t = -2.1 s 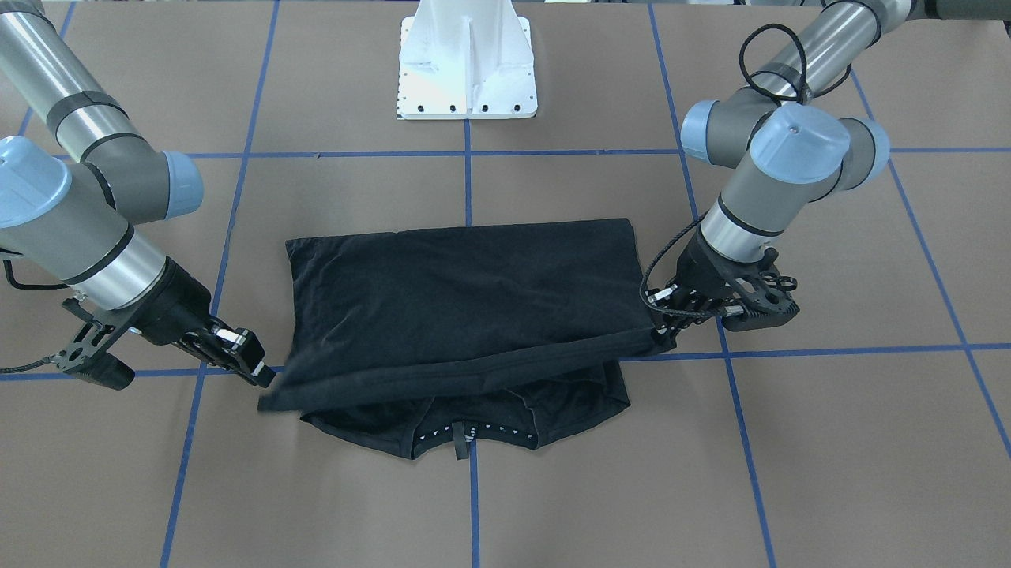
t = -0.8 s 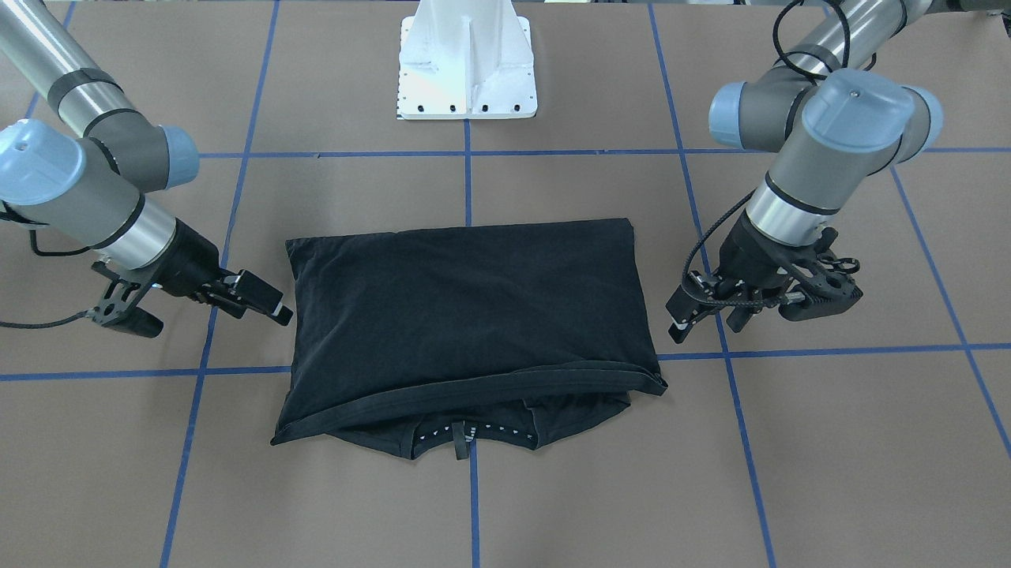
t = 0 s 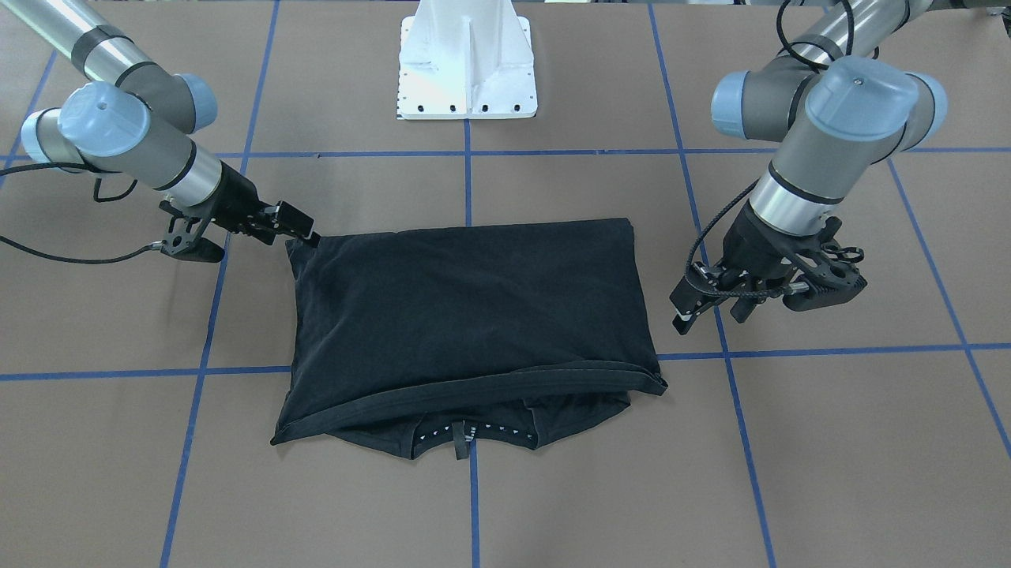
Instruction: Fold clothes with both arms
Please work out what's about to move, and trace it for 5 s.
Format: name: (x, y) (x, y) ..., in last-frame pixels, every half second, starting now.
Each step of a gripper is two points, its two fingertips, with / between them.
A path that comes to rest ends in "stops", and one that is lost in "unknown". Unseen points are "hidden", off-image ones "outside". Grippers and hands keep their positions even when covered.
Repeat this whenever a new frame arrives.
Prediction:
black T-shirt: (468, 328) (468, 328) (468, 328) (468, 328) (468, 328) (468, 328) (457, 288) (441, 228) stops
robot's left gripper: (734, 320)/(681, 330) (736, 322)/(684, 333) (737, 323)/(685, 334) (738, 323)/(686, 335) (739, 324)/(686, 335) (739, 326)/(687, 337) (740, 326)/(688, 337) (740, 321)/(688, 332) (741, 316)/(690, 327) (709, 270)/(658, 273) (652, 228)/(609, 228)
robot's right gripper: (323, 236)/(281, 235) (325, 238)/(283, 236) (319, 245)/(279, 241) (321, 246)/(284, 242) (320, 246)/(289, 243) (314, 245)/(312, 245) (317, 190)/(315, 190) (357, 72)/(355, 72) (390, 41)/(366, 45) (378, 89)/(338, 94) (356, 141)/(320, 145)

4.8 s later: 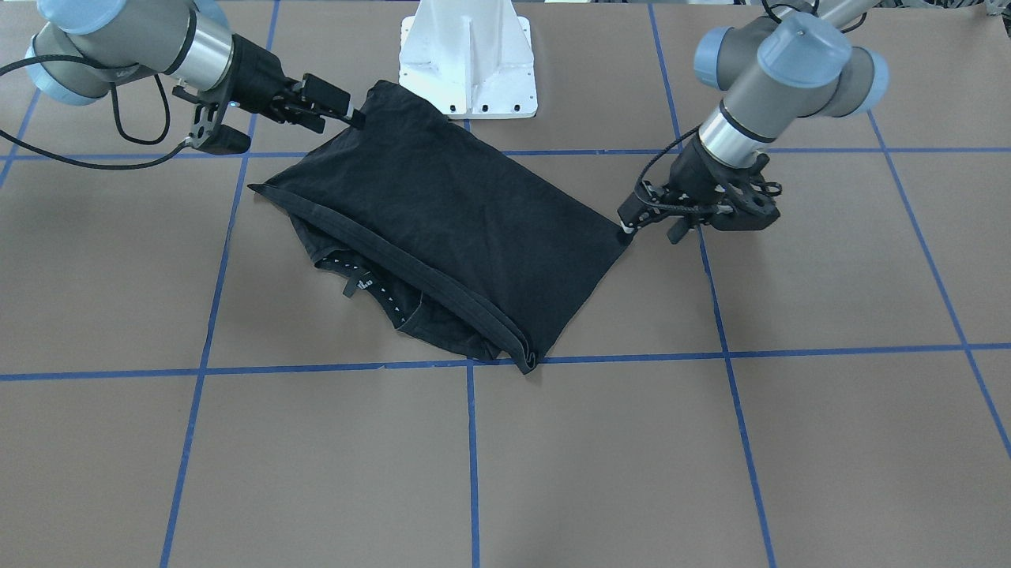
black T-shirt: (442, 229) (442, 229) (442, 229) (442, 229) (442, 229) (442, 229) (442, 229) (447, 230) (468, 237) (474, 265) (480, 293)
robot's left gripper: (667, 241)/(620, 242) (651, 229)/(609, 230) (641, 240)/(600, 243) (635, 239)/(593, 242) (633, 240)/(592, 243) (631, 241)/(592, 245) (614, 240)/(597, 242) (610, 223)/(608, 223) (648, 252)/(646, 252) (638, 328)/(636, 329) (622, 399)/(620, 400)
robot's right gripper: (364, 123)/(326, 127) (352, 154)/(317, 157) (352, 161)/(316, 163) (353, 161)/(317, 163) (353, 161)/(317, 163) (352, 161)/(316, 163) (350, 160)/(314, 162) (348, 161)/(313, 163) (348, 162)/(312, 164) (344, 167)/(309, 168) (335, 173)/(300, 174)

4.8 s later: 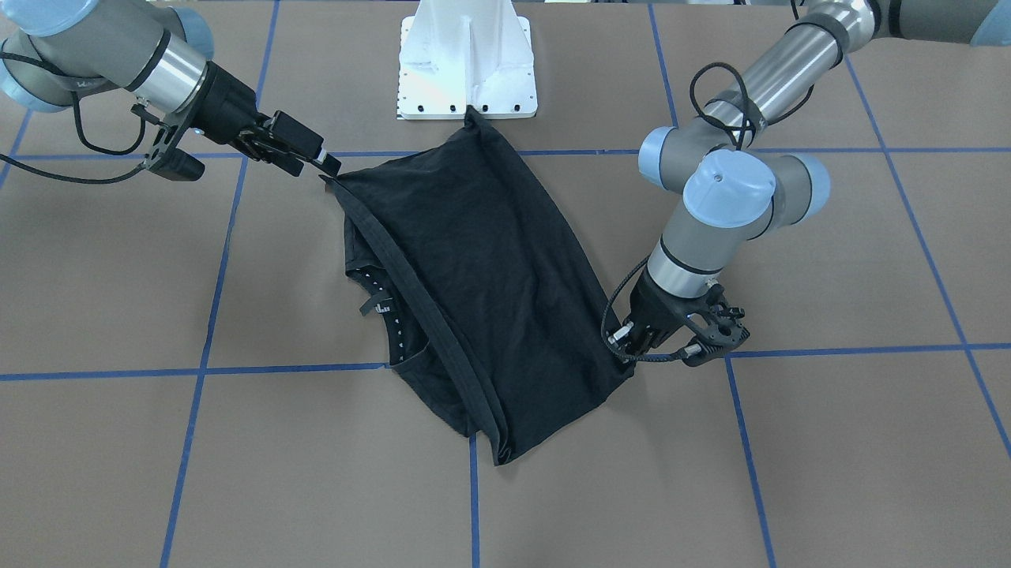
black T-shirt: (477, 281) (483, 308) (488, 335) stops
robot's left gripper: (623, 365)/(621, 365) (611, 430)/(609, 431) (601, 459)/(594, 461) (641, 451)/(596, 457) (717, 419)/(665, 417) (764, 376)/(710, 374) (776, 356)/(721, 353) stops
robot's right gripper: (339, 171)/(304, 171) (332, 175)/(298, 175) (327, 181)/(293, 180) (325, 191)/(288, 193) (336, 211)/(288, 218) (383, 201)/(329, 210) (401, 180)/(350, 192) (403, 177)/(355, 190) (403, 185)/(355, 198) (398, 196)/(349, 209) (389, 205)/(340, 217)

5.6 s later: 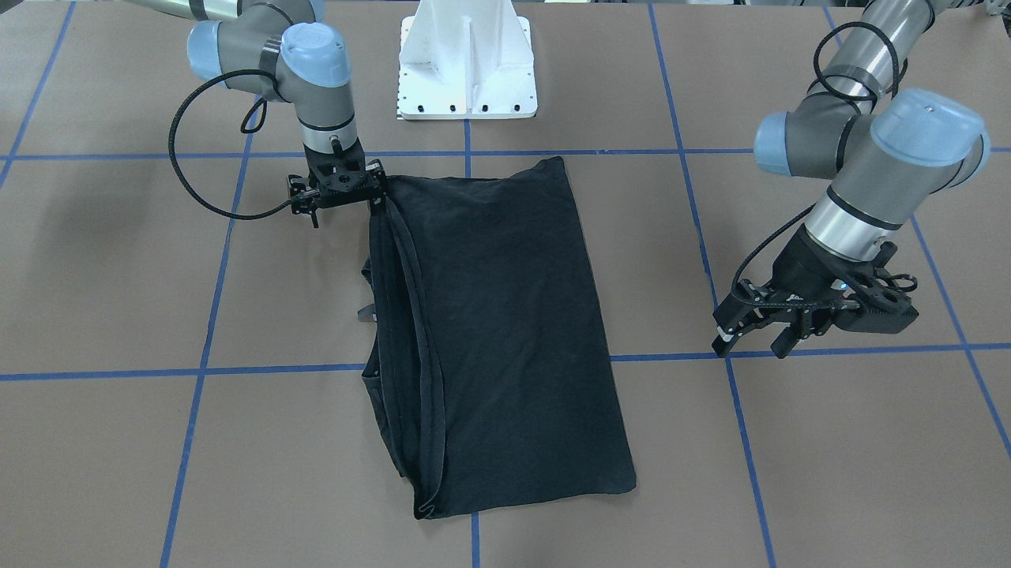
robot's right gripper: (369, 213)/(318, 224) (384, 212)/(332, 224) (408, 219)/(357, 232) (409, 222)/(359, 234) (409, 221)/(359, 234) (404, 223)/(354, 236) (397, 228)/(346, 240) (381, 237)/(329, 248) (365, 244)/(313, 256) (374, 244)/(320, 258) (407, 257)/(352, 271)

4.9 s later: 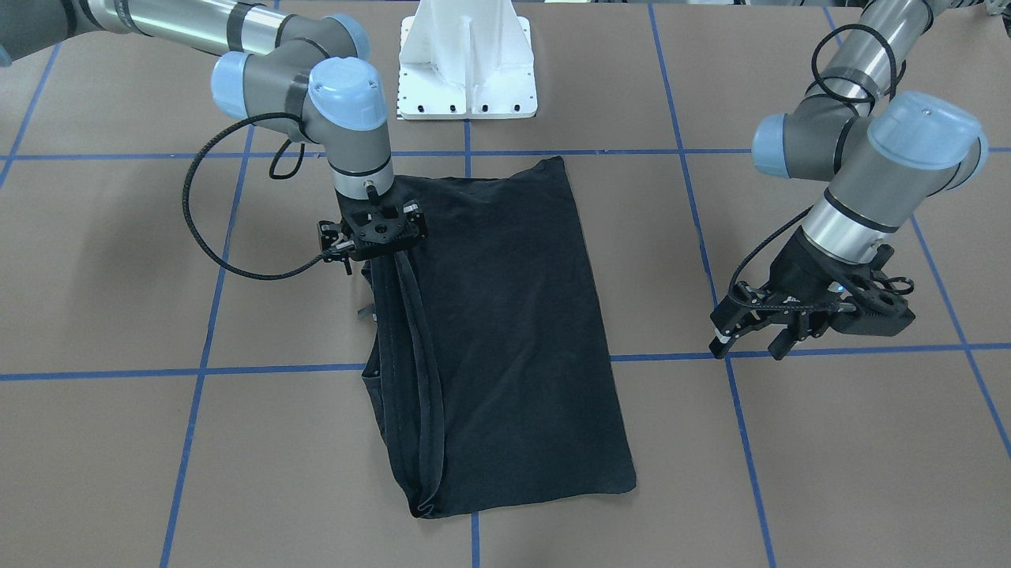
robot's right gripper: (403, 254)/(349, 268) (417, 262)/(363, 276) (418, 263)/(365, 277) (414, 263)/(362, 276) (401, 272)/(348, 285) (382, 280)/(329, 293) (378, 286)/(323, 299) (392, 291)/(335, 305) (419, 305)/(363, 320) stops

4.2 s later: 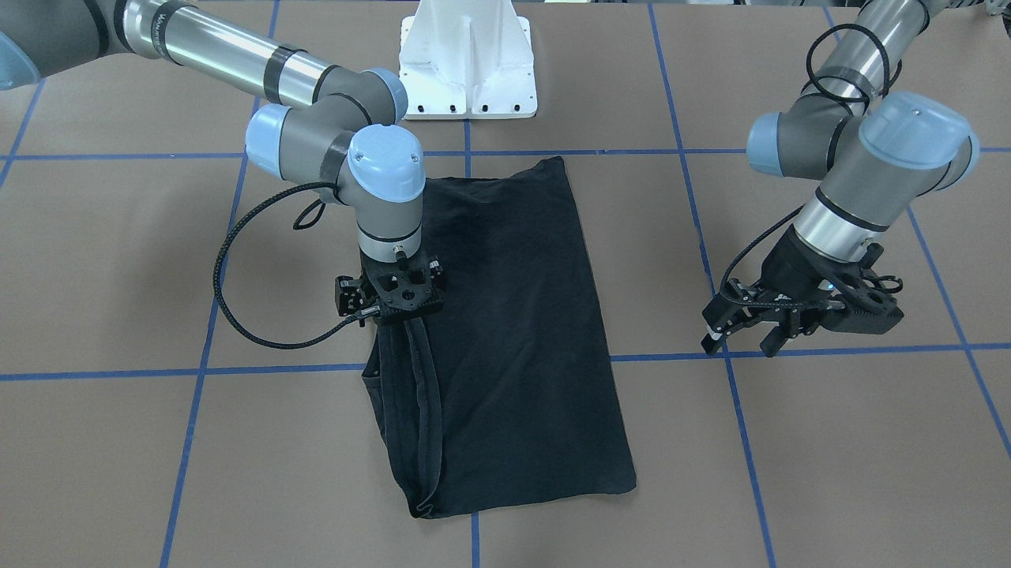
robot's right gripper: (420, 307)/(364, 321) (420, 306)/(365, 319) (415, 307)/(361, 320) (400, 316)/(345, 329) (390, 323)/(334, 335) (394, 325)/(337, 338) (398, 336)/(342, 349) (400, 348)/(343, 362) (402, 359)/(345, 374) (405, 376)/(347, 392) (405, 381)/(347, 397)

